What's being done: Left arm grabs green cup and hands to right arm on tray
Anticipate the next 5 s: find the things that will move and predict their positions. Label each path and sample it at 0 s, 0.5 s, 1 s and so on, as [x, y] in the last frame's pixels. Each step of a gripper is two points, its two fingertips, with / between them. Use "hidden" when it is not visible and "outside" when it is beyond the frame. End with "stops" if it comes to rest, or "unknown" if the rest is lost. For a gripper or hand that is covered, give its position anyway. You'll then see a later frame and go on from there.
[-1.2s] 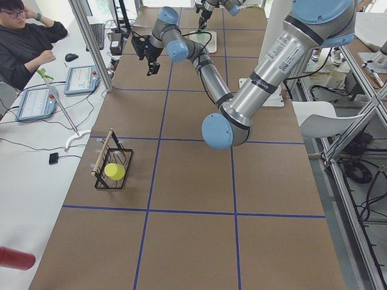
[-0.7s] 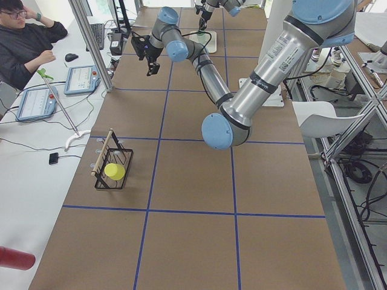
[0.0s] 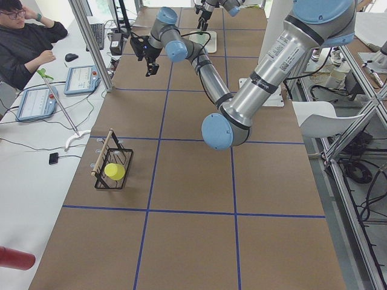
robot's left gripper: [147, 76]/[140, 62] [145, 76]/[138, 62] [139, 82]/[133, 68] [130, 108]/[130, 94] [133, 147]/[141, 131] [159, 189]/[164, 170] [172, 202]/[175, 182] [175, 200]/[179, 180] [179, 206]/[183, 185] stops
robot's right gripper: [201, 35]/[199, 30] [201, 28]/[199, 23] [196, 20]/[193, 15] [190, 13]/[188, 7] [189, 12]/[186, 6] [188, 12]/[186, 6] [192, 12]/[190, 7] [193, 13]/[192, 9] [194, 9]/[193, 6] [195, 6]/[195, 2] [195, 6]/[195, 2]

